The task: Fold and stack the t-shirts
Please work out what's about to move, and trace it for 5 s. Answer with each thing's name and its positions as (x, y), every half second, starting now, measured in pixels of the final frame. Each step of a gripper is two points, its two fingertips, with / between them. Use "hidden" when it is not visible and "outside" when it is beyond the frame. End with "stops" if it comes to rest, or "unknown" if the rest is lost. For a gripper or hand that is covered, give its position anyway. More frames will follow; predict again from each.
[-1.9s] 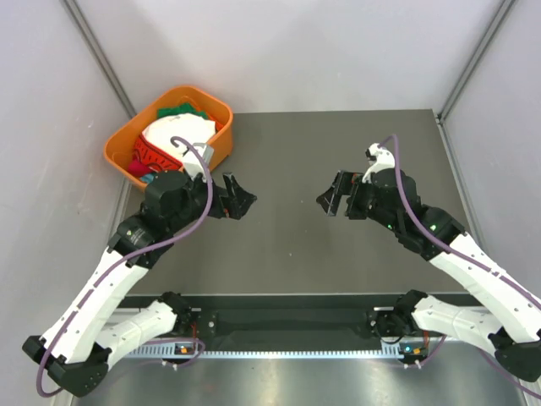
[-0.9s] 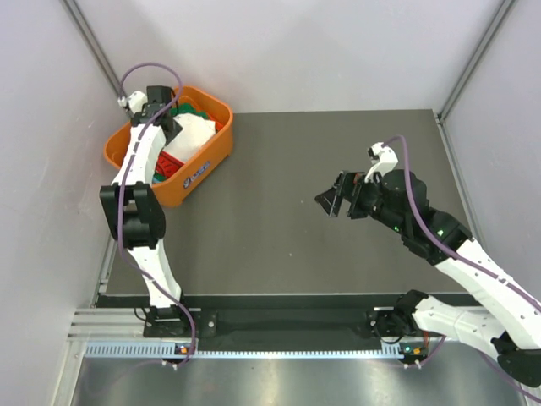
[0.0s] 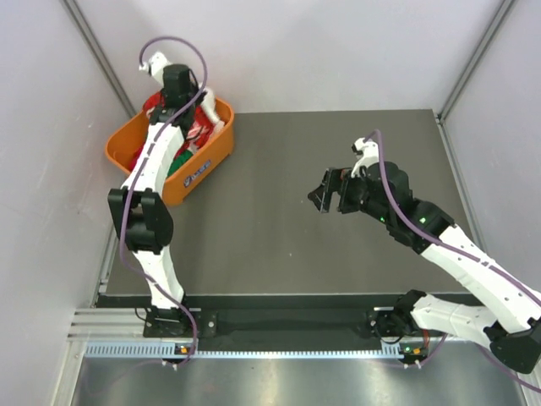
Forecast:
white t-shirt with red Coca-Cola print: (183, 123) (221, 89) (273, 187) (298, 235) (298, 235) (304, 232) (337, 144) (335, 203) (333, 237) (332, 215) (331, 207)
robot's left gripper: (196, 91)/(196, 91) (218, 48)/(218, 48) (287, 259)/(309, 265) (250, 205)/(270, 200) (263, 190)/(283, 190) (277, 176)/(277, 176) (249, 174)/(249, 174) (240, 221)/(257, 218) (257, 221)/(272, 219) (248, 219)/(264, 218) (253, 219)/(269, 217)
robot's right gripper: (310, 194)/(338, 190) (317, 191)/(345, 189) (340, 198)/(371, 200) (330, 207)/(348, 211) (355, 221)/(372, 230) (365, 220)/(365, 220) (411, 172)/(411, 173) (408, 214)/(416, 219) (378, 226)/(391, 234) (376, 176)/(379, 177) (389, 195)/(400, 203)

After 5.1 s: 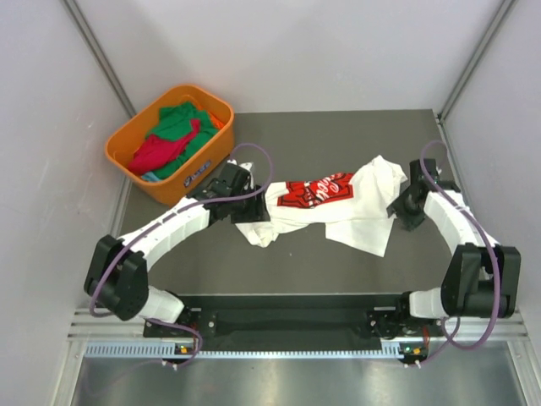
white t-shirt with red Coca-Cola print: (331, 207) (331, 207) (331, 206) (334, 200) (345, 211) (344, 212) (341, 213) (341, 214) stops
robot's left gripper: (253, 220)/(269, 219) (252, 222)/(268, 221) (250, 222)/(265, 220) (248, 206)/(264, 205) (263, 240)/(278, 240) (266, 235)/(266, 235) (236, 244)/(247, 242) (257, 206)/(269, 206) (273, 215)/(282, 218) (276, 224)/(284, 228) (271, 225)/(278, 229)
robot's right gripper: (391, 217)/(401, 226) (381, 244)/(387, 254) (385, 246)/(385, 246) (426, 172)/(426, 172) (416, 188)/(416, 188) (415, 189)/(415, 189) (441, 174)/(441, 174) (437, 179)/(437, 179) (430, 184)/(430, 184) (427, 189)/(427, 189) (427, 190)/(427, 190)

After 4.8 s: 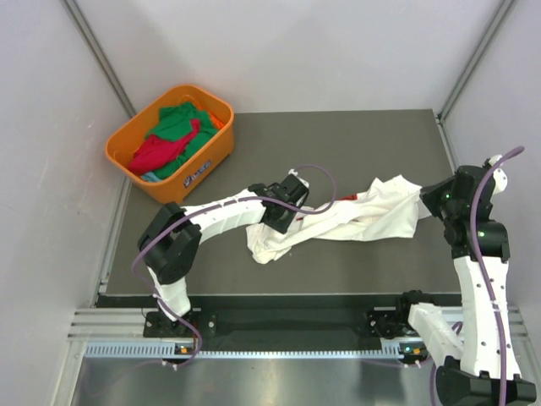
white t-shirt with red Coca-Cola print: (341, 218) (341, 218) (341, 218) (339, 212) (348, 207) (352, 216) (347, 236) (342, 252) stops
robot's left gripper: (274, 225)/(281, 229) (271, 222)/(277, 226) (273, 223)/(277, 225) (278, 200)/(278, 200) (224, 128)/(224, 128) (218, 136)/(218, 136) (255, 182)/(255, 182) (269, 186)/(283, 189) (302, 282)/(308, 290) (309, 320)/(315, 329) (306, 316)/(312, 326)
robot's right gripper: (427, 190)/(427, 190) (426, 190)/(426, 190) (426, 191)/(426, 191) (429, 189)/(429, 189) (520, 125)/(520, 125) (522, 151)/(522, 151) (462, 156)/(462, 156) (450, 150)/(450, 150) (444, 154)/(444, 154) (441, 162)/(441, 162) (441, 163)/(441, 163)

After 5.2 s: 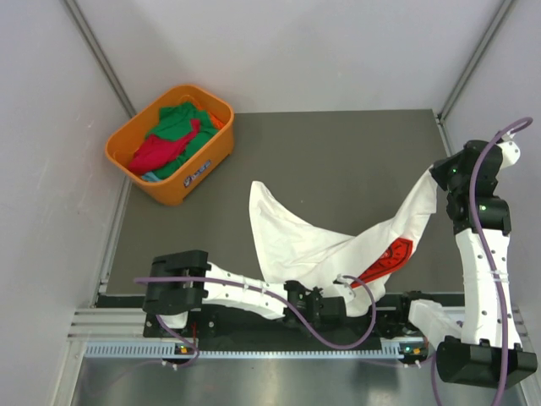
white t-shirt with red Coca-Cola print: (342, 255) (342, 252) (346, 225) (349, 214) (352, 209) (350, 190) (371, 120) (380, 179) (372, 230) (351, 200) (340, 183)
robot's left gripper: (307, 317)/(311, 323) (310, 298)/(310, 298) (284, 173)/(284, 173) (269, 69)/(269, 69) (205, 95)/(205, 95) (271, 87)/(271, 87) (257, 63)/(257, 63) (224, 106)/(224, 106) (259, 103)/(259, 103) (252, 118)/(252, 118) (248, 114)/(248, 114)
robot's right gripper: (440, 163)/(440, 163) (439, 166)/(439, 166) (446, 126)/(446, 126) (504, 44)/(504, 44) outside (472, 76)/(472, 76) (539, 46)/(539, 46) outside outside (422, 74)/(422, 74) (405, 84)/(405, 84)

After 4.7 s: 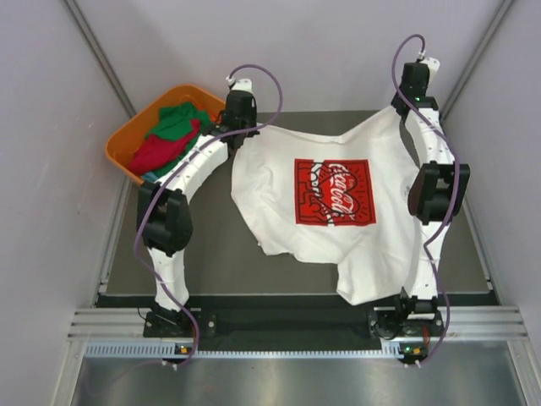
white t-shirt with red Coca-Cola print: (336, 200) (342, 168) (354, 165) (355, 168) (340, 228) (333, 264) (329, 236) (325, 207) (325, 187) (326, 191) (326, 193)
robot's left gripper: (250, 125)/(250, 125) (242, 90)/(242, 90) (238, 84)/(238, 84) (252, 109)/(252, 109) (140, 124)/(140, 124) (235, 94)/(235, 94) (246, 144)/(246, 144) (242, 135)/(242, 135) (237, 127)/(237, 127) stops
robot's right gripper: (402, 101)/(402, 101) (465, 51)/(465, 51) (488, 90)/(488, 90) (534, 77)/(534, 77) outside outside (397, 108)/(397, 108) (381, 90)/(381, 90) (385, 67)/(385, 67) (386, 94)/(386, 94) (424, 98)/(424, 98)

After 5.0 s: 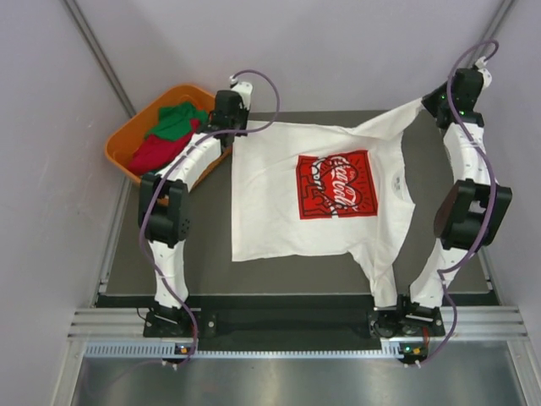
white t-shirt with red Coca-Cola print: (325, 193) (330, 145) (331, 159) (330, 190) (330, 221) (326, 208) (323, 195) (323, 195) (321, 201) (320, 208) (320, 212)
robot's left gripper: (240, 124)/(240, 124) (222, 85)/(222, 85) (132, 44)/(132, 44) (68, 71)/(68, 71) (175, 71)/(175, 71) (239, 132)/(239, 132) (243, 124)/(243, 124) (242, 132)/(242, 132) (241, 130)/(241, 130) (239, 154)/(239, 154) (238, 169)/(238, 169)
robot's right gripper: (424, 99)/(424, 99) (443, 50)/(443, 50) outside outside (517, 19)/(517, 19) (403, 87)/(403, 87) (394, 94)/(394, 94) (418, 102)/(418, 102) (418, 135)/(418, 135) (423, 161)/(423, 161) (416, 195)/(416, 195)

